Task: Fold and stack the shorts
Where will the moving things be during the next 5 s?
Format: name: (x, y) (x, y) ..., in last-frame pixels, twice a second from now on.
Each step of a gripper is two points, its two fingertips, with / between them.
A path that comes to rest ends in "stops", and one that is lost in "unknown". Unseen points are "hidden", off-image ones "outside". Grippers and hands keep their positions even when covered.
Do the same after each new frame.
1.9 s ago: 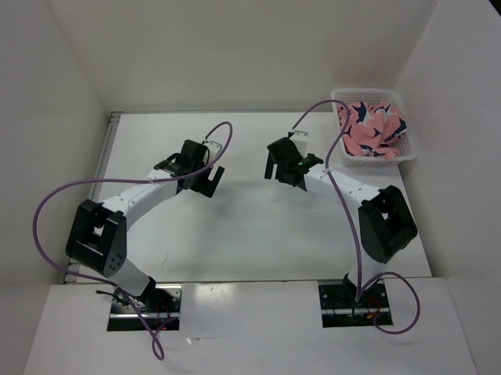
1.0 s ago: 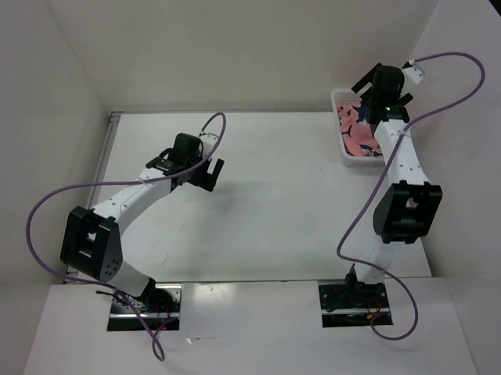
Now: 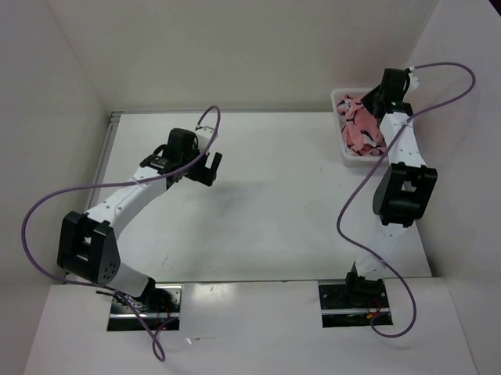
pink shark-print shorts: (366, 127) (321, 120) (274, 185) (276, 213) (276, 213) (277, 207) (275, 194) (240, 123) (229, 174) (237, 180) (237, 180)
robot's left gripper: (193, 167)/(215, 177) (163, 148)/(190, 155) (128, 137)/(158, 140) (179, 176)/(199, 184) (222, 204)/(237, 217) (230, 202)/(239, 210) (229, 201)/(229, 201) (207, 97)/(207, 97) (185, 163)/(202, 170) (168, 199)/(189, 204) (151, 216)/(173, 218)
robot's right gripper: (365, 101)/(365, 101) (344, 18)/(344, 18) (279, 99)/(299, 108) (266, 155)/(290, 159) (239, 253)/(263, 248) (245, 267)/(257, 265) (265, 248)/(265, 248) (289, 104)/(289, 104) (294, 159)/(316, 170) (263, 206)/(286, 213) (255, 238)/(277, 244)

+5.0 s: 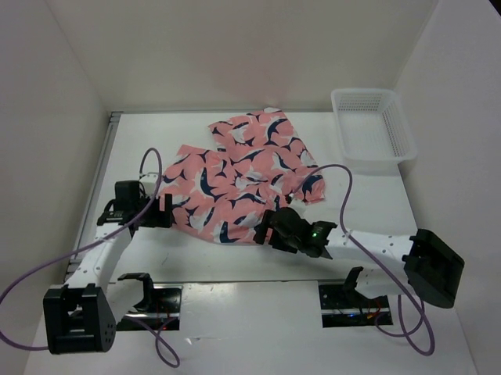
robot's left gripper: (151, 216)/(173, 218) (148, 224)/(169, 224) (151, 208)/(162, 208) (147, 203)/(166, 202) (126, 203)/(148, 199) (134, 200)/(151, 197) (144, 196)/(144, 196) (138, 182)/(138, 182) (138, 187)/(138, 187) stops
robot's right gripper: (255, 238)/(277, 244) (265, 225)/(273, 228) (266, 216)/(280, 221) (256, 225)/(274, 231) (249, 226)/(266, 231) (250, 226)/(266, 231) (261, 231)/(261, 231) (276, 227)/(276, 227) (268, 245)/(286, 252) (254, 235)/(266, 240) (262, 230)/(262, 230)

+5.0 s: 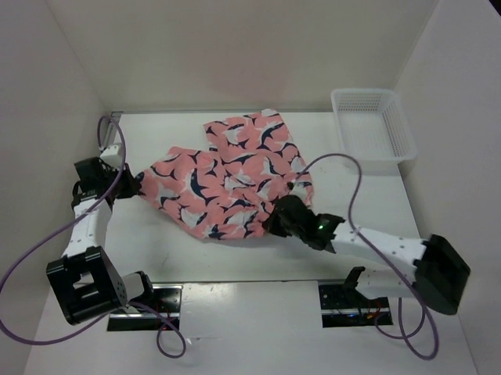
pink shark-print shorts: (231, 178) (250, 160) (232, 162) (216, 178) (236, 185) (244, 152) (229, 113) (231, 163) (240, 193) (242, 187) (243, 186)
robot's left gripper: (140, 184)/(140, 184) (114, 115)/(114, 115) (88, 76)/(88, 76) (102, 80)/(102, 80) (167, 108)/(167, 108) (157, 97)/(157, 97) (77, 43)/(77, 43) (98, 58)/(98, 58) (164, 115)/(164, 115) (172, 114)/(172, 114) (171, 128)/(171, 128)
robot's right gripper: (264, 224)/(264, 224) (311, 154)/(311, 154) (342, 151)/(342, 151) (307, 156)/(307, 156) (315, 149)/(315, 149) (314, 138)/(314, 138) (350, 112)/(350, 112) (331, 142)/(331, 142) (321, 157)/(321, 157) (315, 147)/(315, 147) (311, 141)/(311, 141)

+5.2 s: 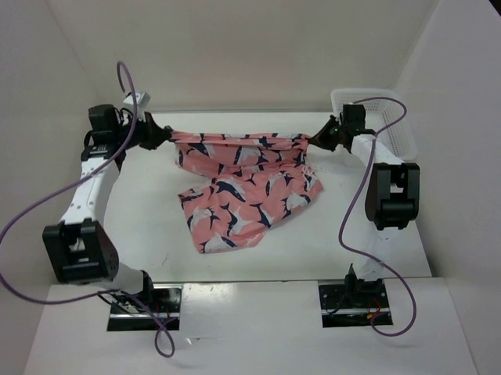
pink shark-print shorts: (243, 187) (245, 200) (254, 205) (252, 210) (250, 211) (250, 211) (249, 213) (247, 204) (245, 191) stops
robot's left gripper: (169, 134)/(169, 134) (175, 179)/(175, 179) (188, 221)/(188, 221) (190, 215)/(201, 232) (179, 189)/(197, 193) (179, 190)/(197, 192) (190, 191)/(190, 191) (184, 169)/(184, 169) (169, 155)/(188, 157) (173, 190)/(191, 194) (182, 208)/(199, 212)
robot's right gripper: (311, 141)/(311, 141) (312, 148)/(312, 148) (328, 165)/(329, 165) (339, 151)/(355, 168) (318, 173)/(336, 189) (319, 190)/(335, 208) (324, 196)/(328, 200) (323, 196)/(323, 196) (311, 174)/(327, 192) (310, 167)/(327, 184) (302, 184)/(317, 200)

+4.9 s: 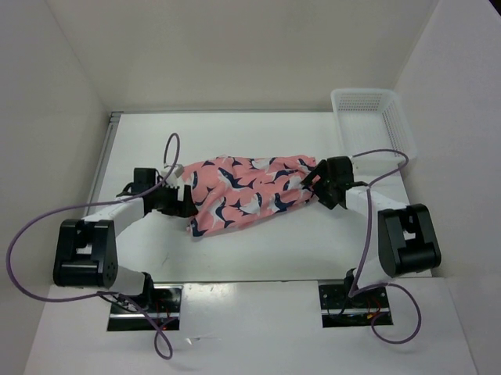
pink shark-print shorts: (245, 191) (246, 190) (247, 172) (248, 179) (248, 182) (248, 182) (248, 182) (245, 185) (238, 193) (237, 194) (232, 192)
robot's left gripper: (180, 208)/(198, 212) (196, 202)/(196, 202) (190, 158)/(190, 158) (186, 171)/(203, 175) (190, 175)/(191, 175) (205, 195)/(208, 196) (205, 194)/(209, 196) (198, 195)/(201, 197) (192, 182)/(198, 184) (204, 178)/(210, 180) (197, 190)/(203, 191)
robot's right gripper: (303, 183)/(319, 199) (306, 189)/(308, 190) (311, 171)/(311, 171) (300, 169)/(314, 184) (310, 164)/(321, 175) (311, 169)/(327, 186) (305, 183)/(314, 193) (306, 191)/(306, 191) (287, 206)/(305, 222) (297, 199)/(315, 216) (303, 196)/(320, 214)

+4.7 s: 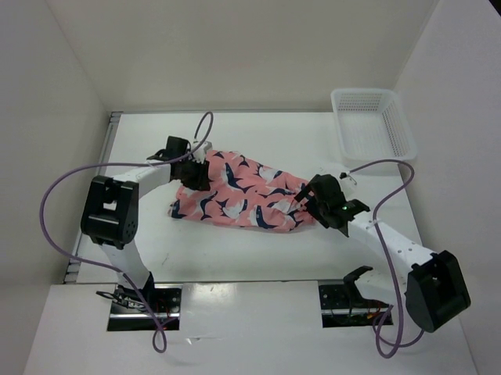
pink shark-print shorts: (237, 194) (229, 191) (225, 190) (223, 190) (231, 190) (226, 188) (218, 185) (217, 182) (219, 181) (209, 180) (202, 179)
robot's left gripper: (204, 187)/(210, 189) (193, 188)/(198, 189) (186, 188)/(191, 189) (186, 188)/(191, 189) (199, 190)/(203, 192) (203, 186)/(215, 191) (176, 167)/(190, 169) (163, 189)/(176, 190) (191, 190)/(202, 193) (173, 177)/(185, 179) (156, 185)/(168, 185)
robot's right gripper: (299, 197)/(317, 214) (298, 199)/(316, 216) (286, 193)/(301, 204) (291, 199)/(291, 199) (297, 181)/(297, 182) (268, 168)/(268, 168) (259, 164)/(260, 164) (251, 158)/(252, 158) (238, 151)/(238, 151) (221, 156)/(221, 156) (218, 147)/(218, 147)

